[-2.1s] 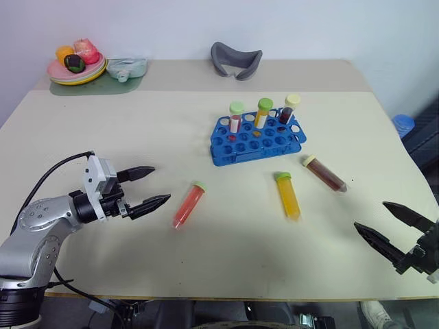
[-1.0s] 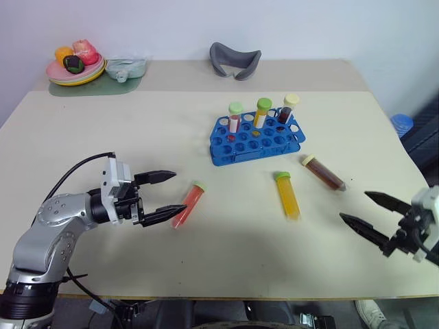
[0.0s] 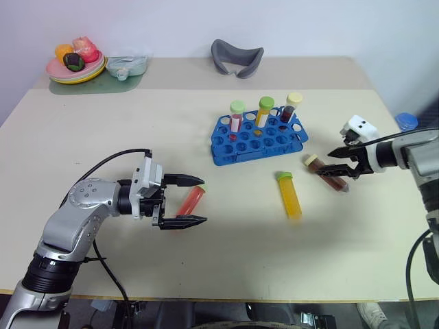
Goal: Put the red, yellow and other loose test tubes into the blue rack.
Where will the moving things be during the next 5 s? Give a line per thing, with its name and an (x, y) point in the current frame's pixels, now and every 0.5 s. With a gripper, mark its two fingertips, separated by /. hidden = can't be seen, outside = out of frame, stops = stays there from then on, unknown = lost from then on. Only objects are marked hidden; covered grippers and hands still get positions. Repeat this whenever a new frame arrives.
brown test tube with cream cap: (325, 173) (325, 173) (318, 157) (305, 130) (297, 107) (302, 103) (303, 113) (299, 117) (295, 122) (297, 124) (298, 125)
left gripper: (204, 182)/(207, 219) (204, 186)/(207, 222) (204, 186)/(207, 222) (203, 185)/(207, 221) (202, 182)/(208, 218) (203, 175)/(213, 208) (204, 174)/(215, 206) (204, 175)/(215, 207) (203, 173)/(215, 206) (199, 176)/(207, 210) (194, 178)/(199, 214)
right gripper: (315, 172)/(327, 155) (314, 176)/(328, 160) (307, 159)/(321, 146) (295, 129)/(307, 121) (287, 103)/(298, 99) (294, 97)/(306, 96) (295, 107)/(307, 105) (290, 112)/(303, 111) (285, 117)/(305, 116) (286, 140)/(307, 137) (287, 163)/(310, 157)

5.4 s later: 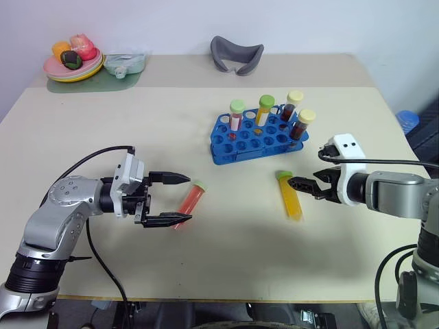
brown test tube with cream cap: (300, 127) (300, 127) (300, 127) (300, 127) (300, 127) (300, 127) hidden (291, 125) (291, 125) (291, 124) (295, 122)
yellow test tube with green cap: (289, 196) (289, 196) (289, 196) (289, 196) (285, 190) (269, 156) (281, 108) (275, 107) (266, 118) (267, 121) (268, 128)
left gripper: (191, 180)/(192, 217) (189, 188)/(191, 224) (189, 190)/(191, 227) (188, 193)/(191, 230) (187, 192)/(190, 229) (186, 191)/(190, 227) (185, 186)/(191, 221) stops
right gripper: (288, 181)/(313, 174) (281, 184)/(307, 180) (272, 185)/(298, 182) (268, 184)/(294, 180) (273, 184)/(286, 181) (259, 149)/(272, 148) (273, 98)/(291, 97) (267, 99)/(285, 97) (259, 110)/(276, 110) (260, 115)/(276, 114) (258, 116)/(285, 108)

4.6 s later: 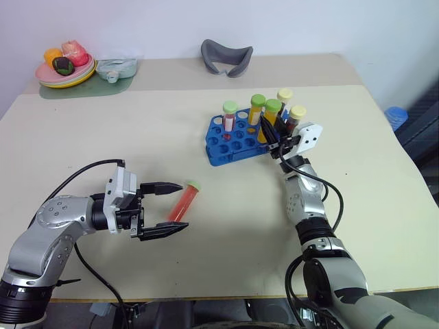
brown test tube with cream cap: (292, 123) (296, 122) (298, 123) stops
yellow test tube with green cap: (268, 121) (268, 130) (272, 130) stops
red test tube with light green cap: (188, 205) (188, 205) (188, 205) (188, 205) (188, 205) (188, 205) (188, 205) (187, 204) (182, 204) (183, 197) (192, 175)
left gripper: (183, 188)/(189, 223) (183, 188)/(189, 223) (182, 176)/(193, 203) (179, 162)/(199, 179) (175, 161)/(198, 176) (173, 167)/(195, 187) (181, 177)/(199, 196) (188, 180)/(201, 195) (186, 182)/(196, 192) (186, 177)/(196, 184) (195, 156)/(205, 162)
right gripper: (261, 116)/(277, 114) (257, 116)/(287, 107) (278, 157)/(300, 136) (303, 208)/(315, 172) (306, 215)/(314, 175) (302, 212)/(310, 173) (298, 213)/(307, 174) (296, 212)/(306, 174) (296, 210)/(307, 173) (295, 209)/(307, 171) (294, 203)/(306, 166)

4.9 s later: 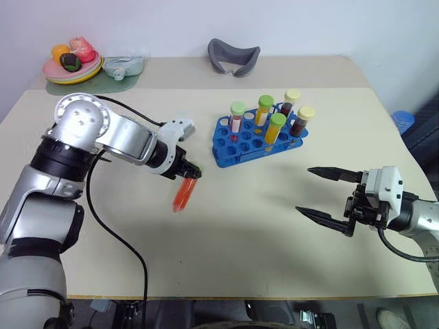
red test tube with light green cap: (187, 188) (214, 124) (240, 110) (249, 117) (250, 123) (252, 125) (250, 126) (248, 125) (246, 129) (243, 132) (243, 133)
left gripper: (191, 169)/(201, 175) (213, 104)/(223, 108) (235, 90)/(250, 98) (247, 99)/(259, 107) (249, 105)/(260, 115) (251, 108)/(263, 117) (250, 109)/(261, 119) (248, 109)/(259, 119) (245, 113)/(257, 122) (243, 118)/(254, 126) (225, 120)/(239, 132)
right gripper: (295, 207)/(307, 169) (289, 187)/(306, 153) (287, 171)/(310, 143) (285, 178)/(311, 155) (285, 180)/(312, 159) (287, 183)/(314, 163) (288, 183)/(315, 162) (288, 181)/(315, 160) (288, 181)/(316, 160) (289, 180)/(316, 160) (289, 183)/(317, 164)

